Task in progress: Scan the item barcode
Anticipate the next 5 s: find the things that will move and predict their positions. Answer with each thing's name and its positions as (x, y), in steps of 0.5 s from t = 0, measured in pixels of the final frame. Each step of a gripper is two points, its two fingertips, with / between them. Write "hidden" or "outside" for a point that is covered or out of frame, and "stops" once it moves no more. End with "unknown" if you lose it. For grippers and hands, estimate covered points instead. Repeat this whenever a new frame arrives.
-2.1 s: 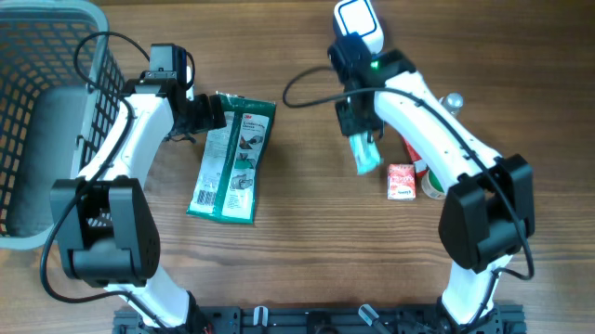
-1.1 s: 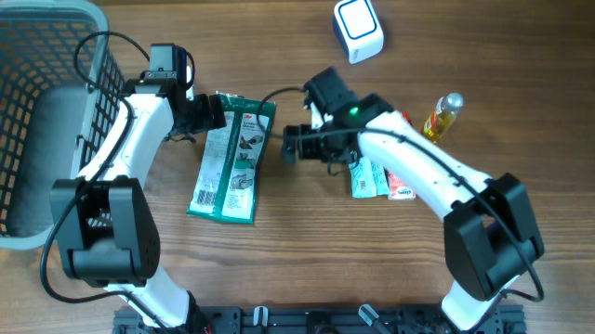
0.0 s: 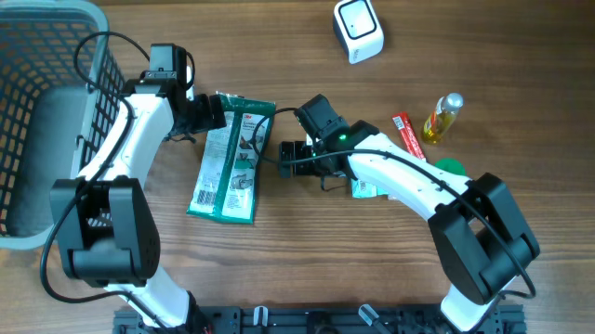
green and white 3M glove package: (232, 158) (232, 158) (233, 158) (240, 161) (256, 165) (266, 167) stops
robot's left gripper: (178, 129)/(220, 120) (187, 131)/(228, 121) (213, 150)/(218, 149) (229, 159)/(234, 159) (256, 164)/(267, 165) (252, 156)/(273, 156) (250, 157)/(269, 156) (248, 157)/(271, 156) (247, 158)/(272, 156) (247, 156)/(273, 154) (236, 147)/(252, 145)
robot's right gripper: (280, 165)/(320, 165) (281, 166)/(321, 166) (281, 166)/(321, 166) (281, 166)/(321, 166) (281, 166)/(321, 166) (281, 166)/(321, 166) (283, 167)/(319, 168) (296, 167)/(312, 167) (291, 167)/(318, 167) (279, 178)/(303, 179) (274, 174)/(301, 177)

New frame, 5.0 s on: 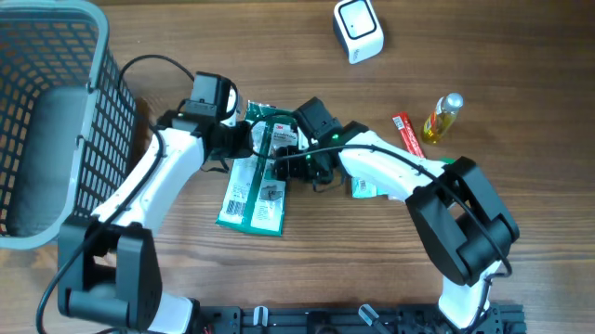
green and white 3M glove package: (261, 168) (262, 169) (262, 169) (263, 168) (266, 166) (275, 167) (277, 167) (279, 164) stops
robot's left gripper: (236, 147)/(252, 145) (244, 169)/(244, 169) (239, 163)/(240, 163) (239, 167)/(240, 167) (242, 166)/(243, 166) (254, 166)/(255, 166) stops
robot's right gripper: (274, 174)/(301, 177) (282, 169)/(303, 173) (281, 169)/(303, 173) (281, 169)/(303, 173) (285, 165)/(307, 170) (287, 165)/(309, 170) (286, 163)/(308, 167) (280, 155)/(301, 159) (277, 153)/(298, 157) (276, 151)/(297, 155) (286, 158)/(286, 159)

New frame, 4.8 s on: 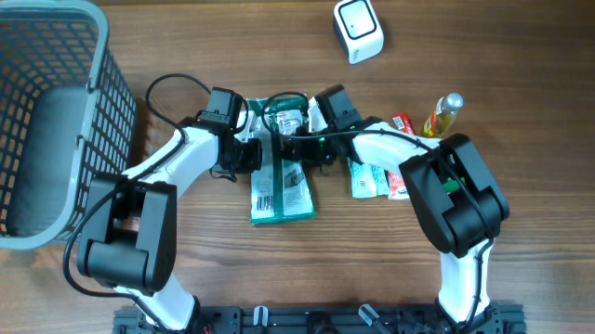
green and white 3M glove package: (280, 159) (283, 162) (283, 162) (283, 162) (316, 118) (344, 70) (365, 25) (382, 3) (361, 8) (345, 14) (345, 22)
robot's left gripper: (256, 165)/(257, 165) (251, 161)/(252, 161) (179, 127)/(221, 120) stops
robot's right gripper: (284, 156)/(286, 157) (286, 159)/(286, 159) (286, 159)/(286, 159) (286, 159)/(286, 159) (300, 144)/(300, 144) (356, 42)/(357, 42) (350, 4)/(351, 3) outside (303, 8)/(303, 7) (305, 18)/(306, 18) (310, 9)/(311, 8)

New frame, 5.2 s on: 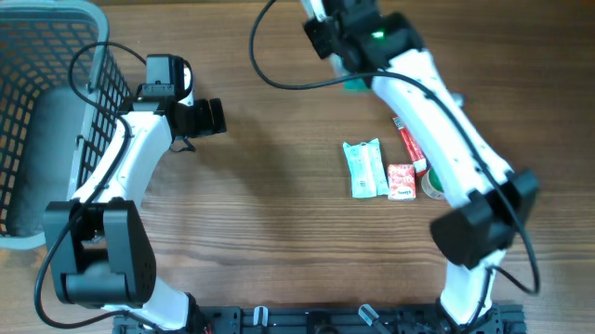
green and white 3M glove package: (346, 30) (338, 148) (336, 163) stops
robot's right gripper: (326, 25)/(327, 25) (329, 137)/(336, 136) (305, 138)/(348, 133) (277, 84)/(318, 77) (279, 64)/(323, 56) (360, 91)/(417, 71) (459, 180)/(518, 168) (447, 176)/(508, 156) (403, 179)/(450, 169) stops

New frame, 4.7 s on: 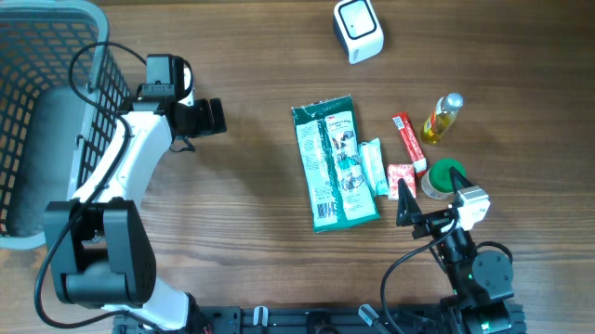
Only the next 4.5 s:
robot's left gripper: (178, 128)/(220, 120) (179, 128)/(221, 120) (166, 109)/(212, 100) (111, 97)/(173, 90) (154, 181)/(204, 175) (147, 195)/(197, 187) (108, 152)/(175, 158) (133, 170)/(198, 187) (173, 175)/(220, 180) (173, 175)/(220, 180)

